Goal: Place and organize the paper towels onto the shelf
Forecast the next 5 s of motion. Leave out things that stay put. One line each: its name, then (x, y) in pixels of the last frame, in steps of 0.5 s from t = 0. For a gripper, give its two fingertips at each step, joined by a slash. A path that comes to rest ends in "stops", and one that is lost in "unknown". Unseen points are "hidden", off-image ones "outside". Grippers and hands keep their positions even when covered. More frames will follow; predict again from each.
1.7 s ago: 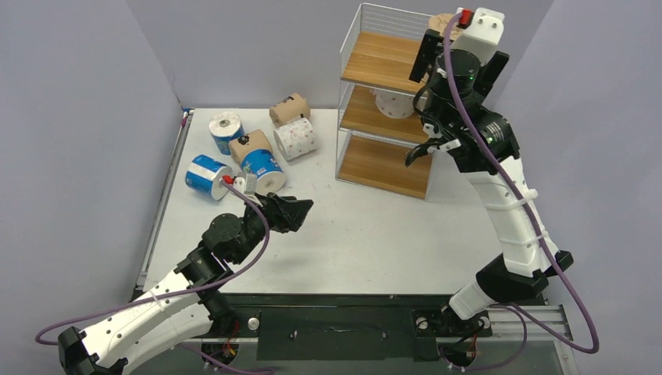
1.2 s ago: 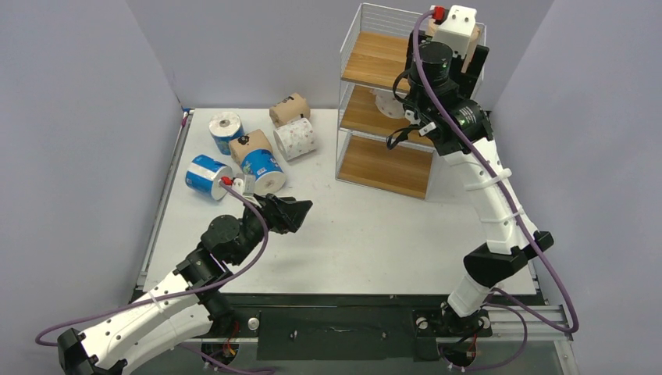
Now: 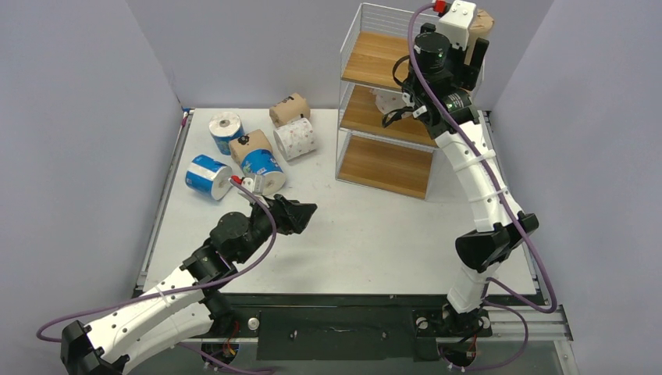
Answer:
robot's left gripper: (301, 202)/(315, 204) (301, 202)/(316, 205) (297, 203)/(314, 205) (276, 200)/(298, 199) (250, 190)/(273, 176) (205, 182)/(219, 157) (185, 176)/(194, 150) (250, 159)/(279, 152) (247, 172)/(275, 183) (250, 176)/(272, 192) (251, 167)/(272, 182)
robot's right gripper: (447, 51)/(476, 61) (443, 50)/(476, 61) (418, 57)/(459, 68) (347, 170)/(378, 162) (335, 231)/(360, 223) (341, 233)/(366, 225) (346, 233)/(370, 225) (350, 225)/(374, 219) stops

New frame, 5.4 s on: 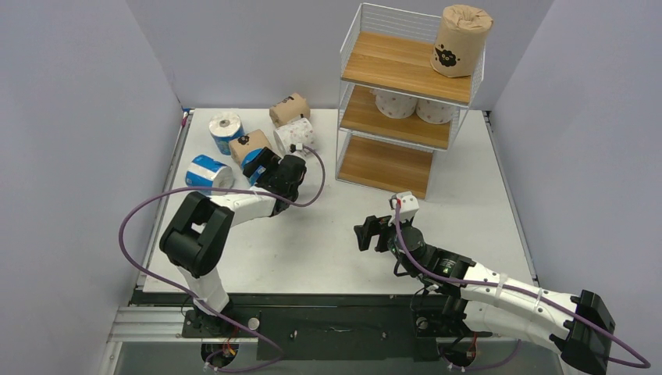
blue wrapped paper roll: (264, 171) (263, 169) (266, 166) (274, 163) (315, 201) (339, 231) (344, 235) (344, 236) (344, 236) (346, 237) (363, 225)
robot's left gripper: (247, 165)/(268, 180) (251, 167)/(264, 176) (254, 169)/(262, 174) (261, 166)/(271, 170) (299, 206)/(310, 208) (327, 228)/(336, 230) (326, 223)/(345, 227) (307, 208)/(336, 212) (285, 221)/(308, 223) stops
robot's right gripper: (355, 226)/(379, 222) (356, 226)/(380, 221) (357, 227)/(381, 223) (360, 226)/(384, 222) (375, 219)/(401, 219) (385, 214)/(413, 219) (380, 221)/(408, 225) (359, 221)/(387, 222) (348, 227)/(372, 228) (346, 230)/(362, 230) (368, 218)/(379, 220)

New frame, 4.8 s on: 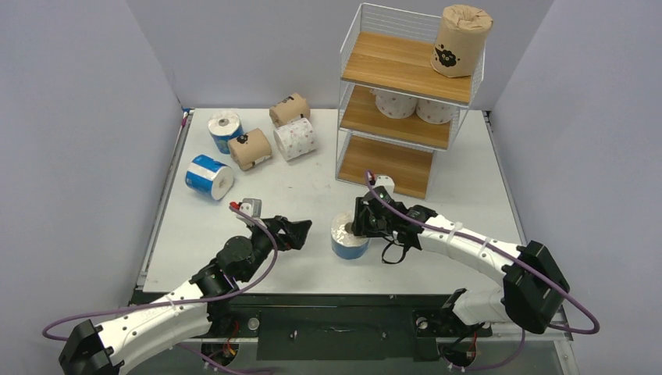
blue wrapped paper roll: (350, 237) (385, 205) (389, 190) (383, 184) (384, 176) (383, 175) stops
robot's left gripper: (288, 218)/(310, 221) (294, 199)/(317, 196) (303, 206)/(323, 201) (297, 213)/(316, 208) (297, 217)/(316, 211) (299, 220)/(318, 214) stops
robot's right gripper: (354, 227)/(365, 228) (392, 199)/(402, 204) (396, 184)/(405, 191) (390, 180)/(398, 188) (390, 173)/(397, 181) (390, 170)/(396, 178) (385, 164)/(395, 178) (382, 162)/(395, 178) (399, 188)/(399, 189) (384, 202)/(384, 202) (376, 190)/(376, 190)

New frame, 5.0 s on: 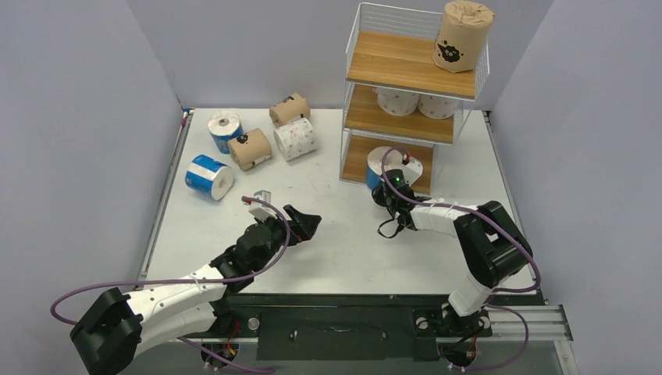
blue wrapped paper roll: (385, 170) (387, 164) (387, 164) (387, 164) (387, 164) (388, 163) (397, 160) (404, 155) (405, 154) stops
robot's left gripper: (300, 221)/(320, 217) (298, 222)/(319, 217) (307, 210)/(329, 208) (342, 186)/(365, 189) (365, 171)/(387, 178) (372, 170)/(394, 175) (384, 167)/(403, 170) (394, 169)/(412, 171) (400, 171)/(416, 173) (387, 172)/(405, 174) (394, 156)/(409, 156)
robot's right gripper: (376, 189)/(376, 189) (378, 181)/(378, 181) (394, 190)/(397, 192) (408, 209)/(425, 220) (413, 215)/(429, 226) (419, 216)/(434, 228) (424, 216)/(439, 228) (427, 216)/(441, 229) stops

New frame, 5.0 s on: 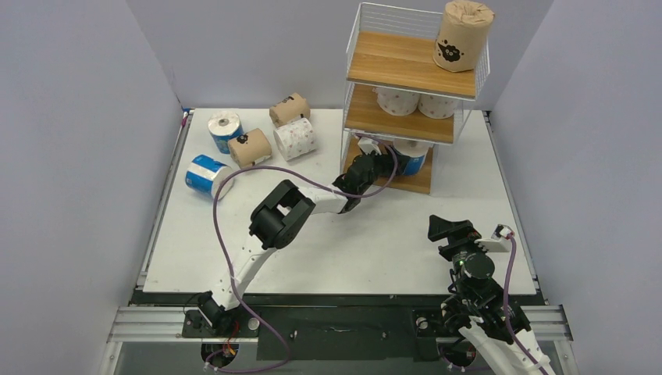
robot's left gripper: (396, 156)/(410, 157) (405, 159)/(416, 159) (411, 162)/(423, 162) (411, 163)/(423, 164) (395, 170)/(411, 172) (356, 187)/(379, 189) (260, 186)/(286, 171) (213, 179)/(243, 169) (197, 169)/(225, 173) (201, 164)/(227, 173) (201, 169)/(225, 178)
robot's right gripper: (430, 216)/(444, 230) (430, 216)/(444, 230) (430, 216)/(443, 230) (430, 216)/(443, 230) (431, 216)/(444, 230) (421, 213)/(435, 227) (398, 220)/(418, 232) (385, 221)/(410, 229) (379, 222)/(404, 228) stops

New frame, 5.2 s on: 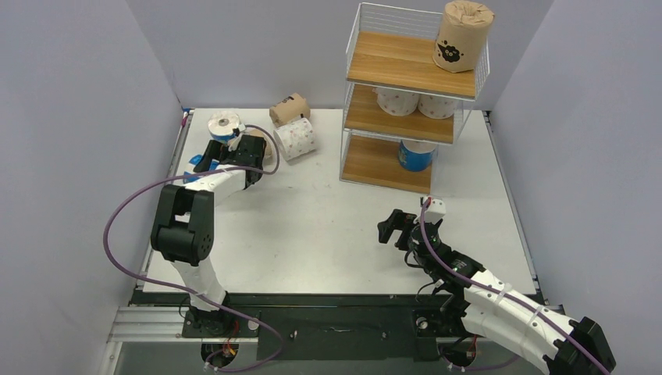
blue wrapped paper roll: (207, 176) (205, 175) (205, 174) (205, 174) (205, 173) (216, 172) (248, 194) (273, 223) (275, 230) (274, 224) (274, 224)
robot's left gripper: (196, 169)/(220, 177) (195, 174)/(219, 181) (193, 178)/(216, 185) (196, 176)/(215, 181) (205, 178)/(212, 180) (213, 176)/(221, 178) (245, 170)/(254, 170) (282, 204)/(300, 206) (258, 214)/(288, 207) (243, 230)/(264, 215) (241, 230)/(261, 213)
robot's right gripper: (378, 224)/(404, 229) (378, 224)/(404, 229) (379, 223)/(405, 228) (379, 223)/(405, 229) (380, 224)/(405, 229) (380, 224)/(405, 230) (380, 225)/(406, 230) (383, 220)/(409, 226) (361, 224)/(386, 227) (310, 206)/(326, 211) (280, 196)/(292, 200)

